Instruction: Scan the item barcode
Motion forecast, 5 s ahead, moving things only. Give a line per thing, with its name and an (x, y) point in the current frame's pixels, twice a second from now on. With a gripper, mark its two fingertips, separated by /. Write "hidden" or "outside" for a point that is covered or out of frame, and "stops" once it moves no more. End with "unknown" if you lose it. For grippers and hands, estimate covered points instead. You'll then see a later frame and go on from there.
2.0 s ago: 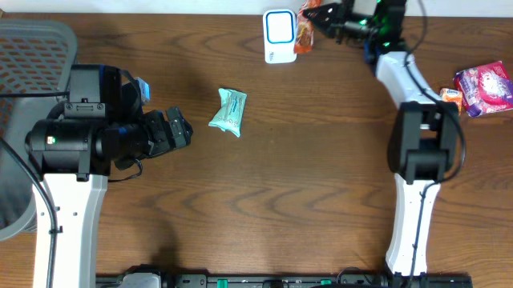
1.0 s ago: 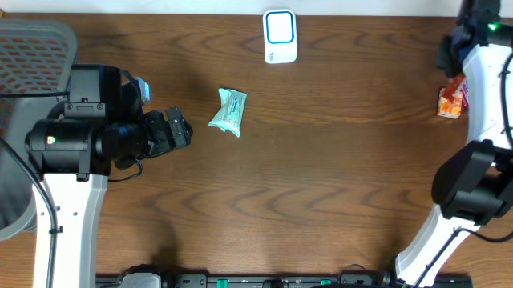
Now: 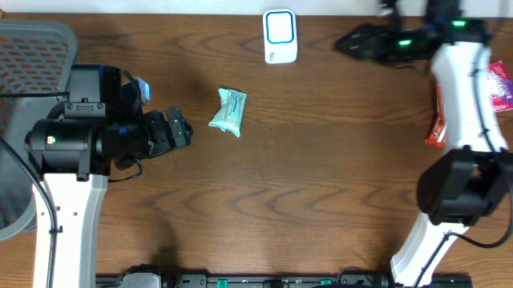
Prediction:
teal wipes packet: (229, 111) (229, 111) (229, 111) (230, 114) (230, 118) (265, 83) (266, 68) (290, 21) (308, 28) (402, 51) (460, 93)
right gripper: (337, 47)/(338, 42) (288, 77)/(290, 67) (239, 108)/(241, 91) (229, 116)/(232, 101) (228, 119)/(233, 106) (263, 84)/(266, 80) (265, 70)/(268, 66) (292, 27)/(293, 20) (307, 35)/(309, 27) (399, 55)/(403, 48) (450, 81)/(465, 84)

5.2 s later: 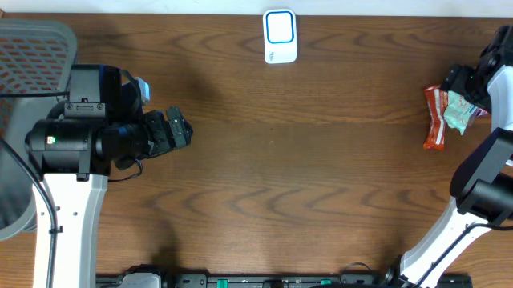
teal wipes packet: (460, 111) (458, 111) (459, 110) (460, 131) stops
right gripper: (446, 90)/(468, 100) (447, 85)/(474, 100) (414, 107)/(430, 114) (356, 159)/(360, 151) (355, 167)/(359, 159) (355, 167)/(358, 160) (352, 165)/(370, 157) (351, 164)/(398, 151) (355, 164)/(402, 153) (360, 164)/(407, 158) (364, 164)/(412, 160)

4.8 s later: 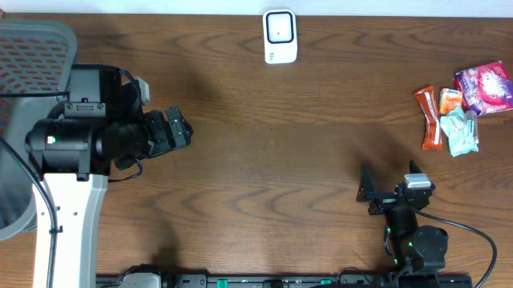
left gripper: (187, 126)/(190, 134) (187, 126)/(190, 134) (187, 126)/(190, 134) (187, 126)/(190, 134) (187, 127)/(190, 134) (172, 139)/(191, 147) (158, 151)/(192, 159) (145, 160)/(191, 168) (139, 154)/(186, 161) (135, 156)/(181, 159) (144, 159)/(190, 165)

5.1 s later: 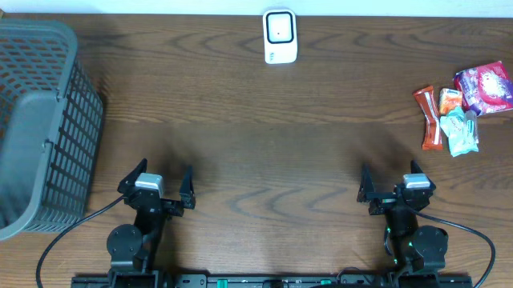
left gripper: (145, 159)/(191, 166) (139, 160)/(185, 165) (136, 161)/(183, 164) stops

